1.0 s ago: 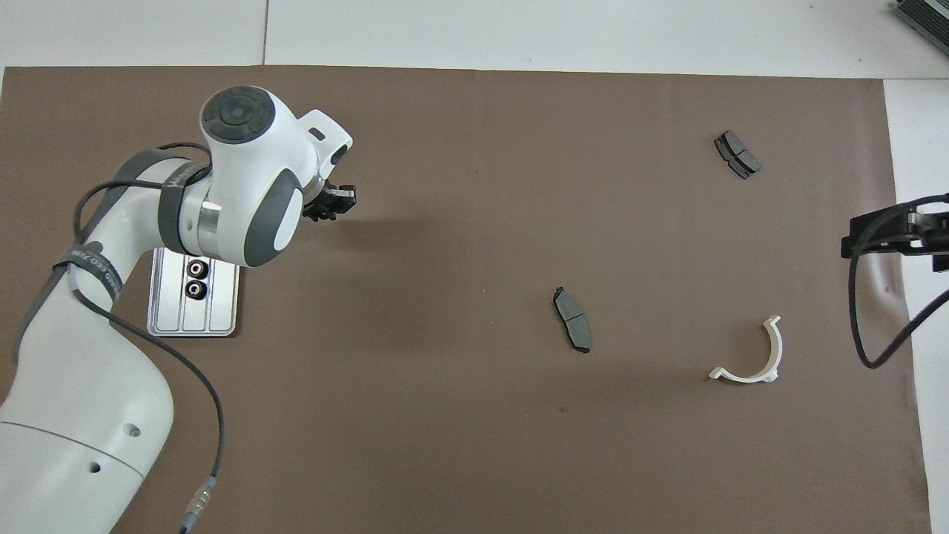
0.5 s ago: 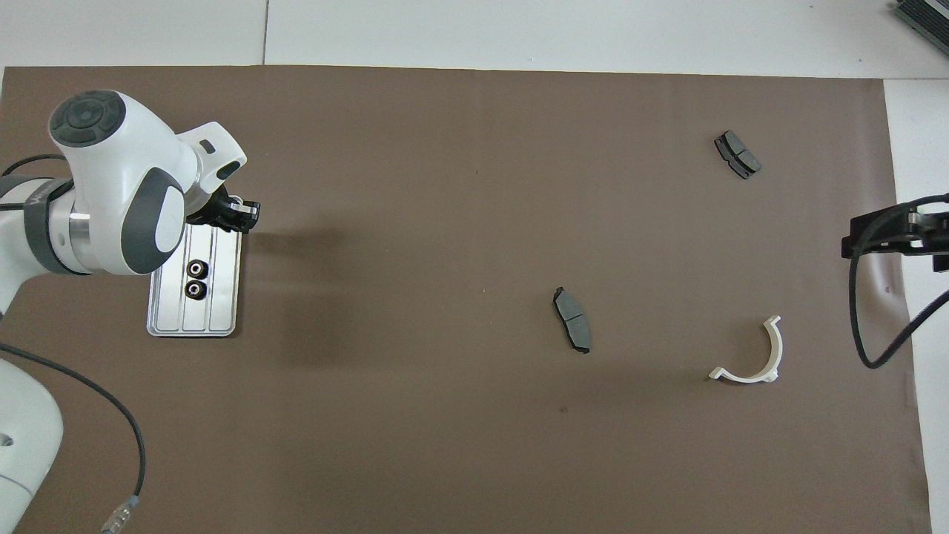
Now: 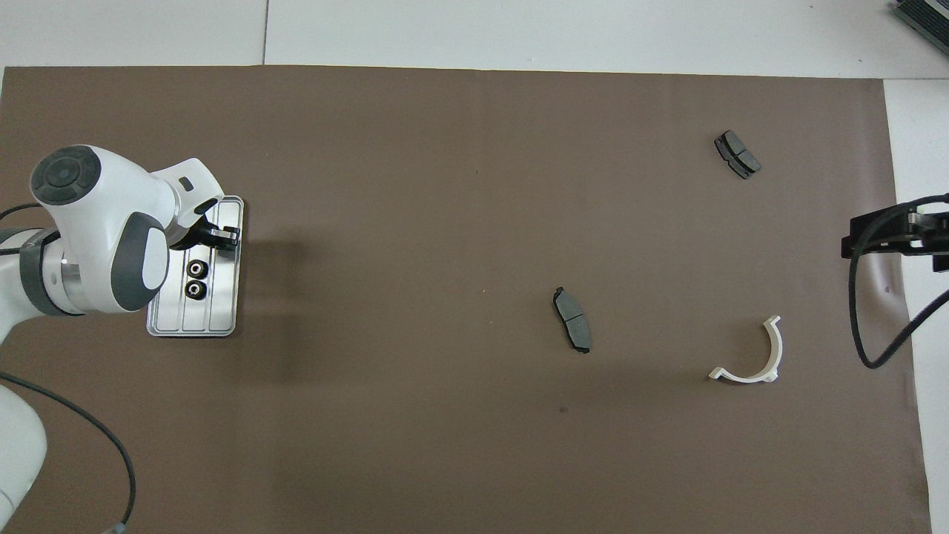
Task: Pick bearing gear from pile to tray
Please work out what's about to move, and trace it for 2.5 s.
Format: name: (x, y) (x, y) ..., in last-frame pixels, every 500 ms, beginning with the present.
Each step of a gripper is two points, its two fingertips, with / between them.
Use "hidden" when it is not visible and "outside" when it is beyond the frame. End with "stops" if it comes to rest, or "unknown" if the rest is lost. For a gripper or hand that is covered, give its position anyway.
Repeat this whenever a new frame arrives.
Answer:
robot's left gripper: (227, 240)/(214, 239) (232, 242)/(202, 238) (229, 236)/(196, 231) (198, 229)/(159, 223) (138, 240)/(67, 229) (113, 250)/(30, 237)

